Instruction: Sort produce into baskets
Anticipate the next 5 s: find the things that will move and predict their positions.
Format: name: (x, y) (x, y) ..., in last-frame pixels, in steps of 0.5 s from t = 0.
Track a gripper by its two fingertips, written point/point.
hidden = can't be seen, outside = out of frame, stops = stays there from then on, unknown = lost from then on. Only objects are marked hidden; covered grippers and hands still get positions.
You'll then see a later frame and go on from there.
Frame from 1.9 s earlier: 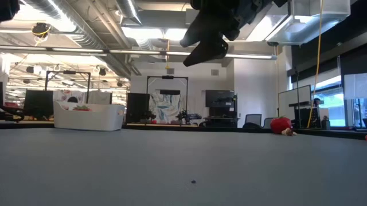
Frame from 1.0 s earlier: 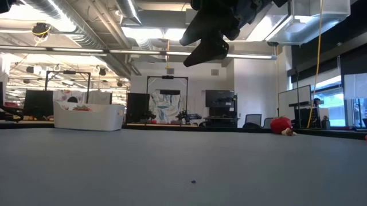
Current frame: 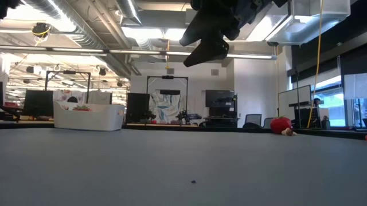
red tomato: hidden hidden hidden hidden hidden hidden hidden hidden (365, 126) (300, 109) (252, 114)
robot's left gripper: outside (29, 49)/(21, 13) (63, 54)/(57, 27) (81, 60)/(78, 39) (87, 61)/(84, 40) (86, 61)/(85, 41) (87, 61)/(85, 41) (87, 61)/(85, 40) (87, 61)/(85, 40) (100, 57)/(100, 36) (110, 56)/(112, 35)
robot's right gripper: (182, 45)/(187, 66) (218, 64)/(223, 76) (295, 78)/(291, 80) outside/(351, 91) outside/(355, 94) outside outside outside outside (317, 108)/(305, 106) (262, 114)/(258, 113)

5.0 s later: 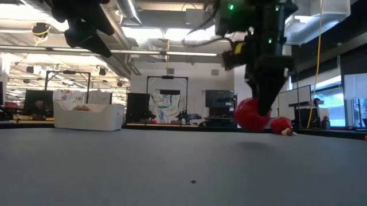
red tomato: (252, 114) (238, 123) (229, 123) (225, 124) (223, 124) (224, 122) (208, 111) (163, 93) (118, 75) (97, 87) (91, 89)
robot's left gripper: (110, 56)/(112, 35) (119, 71)/(122, 54) (148, 79)/(155, 64) (191, 91)/(203, 72) (217, 98)/(233, 85) (220, 125)/(238, 117) (212, 102)/(225, 92) (155, 60)/(166, 54) (110, 66)/(122, 66) (93, 84)/(106, 88) (87, 86)/(101, 90)
robot's right gripper: (262, 114)/(258, 113) (248, 122)/(246, 121) (221, 113)/(223, 116) (260, 82)/(250, 83) (316, 103)/(300, 102) (320, 118)/(301, 115) (299, 114)/(287, 112) (274, 100)/(271, 100) (261, 103)/(264, 103) stops

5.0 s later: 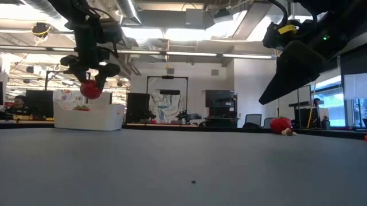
red tomato: (91, 89) (84, 110) (81, 114) stops
red tomato: (281, 125) (281, 125) (281, 125) (281, 125) (281, 125) (281, 125) (281, 125) (281, 125) (276, 118) (244, 90) (212, 54)
robot's left gripper: (87, 86)/(101, 90) (81, 87)/(101, 92) (108, 92)/(126, 87) (146, 74)/(160, 59) (150, 76)/(163, 57) (153, 74)/(166, 54) (153, 74)/(166, 54) (152, 74)/(166, 55) (152, 74)/(166, 55) (156, 69)/(169, 48) (170, 35)/(177, 13)
robot's right gripper: (260, 103)/(263, 103) (260, 103)/(263, 103) (265, 104)/(265, 107) (263, 93)/(270, 90) (269, 97)/(278, 90) (274, 109)/(285, 104) (272, 114)/(284, 109) (276, 128)/(286, 123) (277, 124)/(284, 121) (243, 90)/(247, 94) (211, 52)/(211, 65)

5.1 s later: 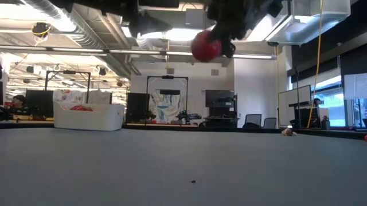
red tomato: (81, 114) (81, 114) (81, 114) (81, 114) (81, 114) (81, 114) (81, 114) (81, 114) (93, 116) stops
red tomato: (206, 46) (202, 33) (197, 19) (186, 14) (152, 44) (118, 74) (97, 95) (96, 104) (109, 108) stops
white plastic basket: (89, 117) (89, 117) (89, 117) (89, 117) (89, 117) (89, 117) (89, 117) (89, 117) (102, 118) stops
robot's left gripper: (172, 28)/(178, 7) (192, 11)/(199, 0) (197, 11)/(203, 3) (192, 12)/(200, 2) (143, 51)/(153, 46) (99, 79)/(113, 81) (93, 97)/(106, 101) (88, 98)/(106, 105) (102, 99)/(119, 102) (113, 87)/(128, 86) (133, 77)/(147, 71)
robot's right gripper: (207, 42)/(206, 58) (197, 1)/(193, 28) outside/(191, 25) outside/(226, 28) (261, 49)/(262, 58) (276, 84)/(275, 87) (274, 84)/(274, 87) (271, 82)/(271, 85) (269, 83)/(271, 85) (292, 89)/(293, 94) (361, 116)/(355, 116)

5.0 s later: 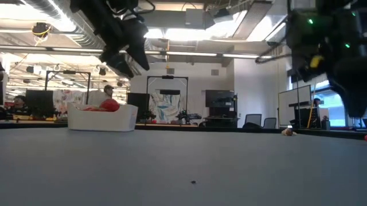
small red produce piece: (366, 138) (366, 138) (359, 128) hidden hidden hidden hidden hidden hidden hidden hidden
robot's left gripper: (133, 77)/(147, 71) (140, 72)/(154, 62) (140, 72)/(154, 62) (152, 67)/(165, 52) (155, 65)/(166, 49) (155, 65)/(166, 49) (155, 65)/(166, 49) (155, 65)/(166, 49) (155, 65)/(167, 48) stops
robot's right gripper: (361, 116)/(355, 116) outside outside outside outside outside outside (302, 93)/(309, 94) (280, 103)/(290, 101) (279, 127)/(290, 124) (281, 134)/(291, 132)

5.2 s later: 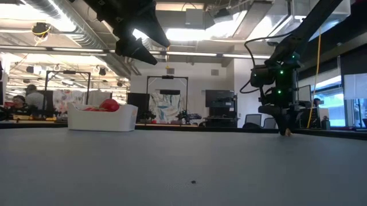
small brown mushroom: (288, 132) (290, 124) (310, 102) hidden hidden hidden hidden hidden hidden hidden hidden
robot's right gripper: (283, 134)/(288, 133) (286, 127)/(287, 126) (316, 98)/(317, 98) outside outside outside outside (319, 107)/(320, 106) (279, 109)/(287, 106) (278, 126)/(288, 123) (279, 134)/(288, 132)

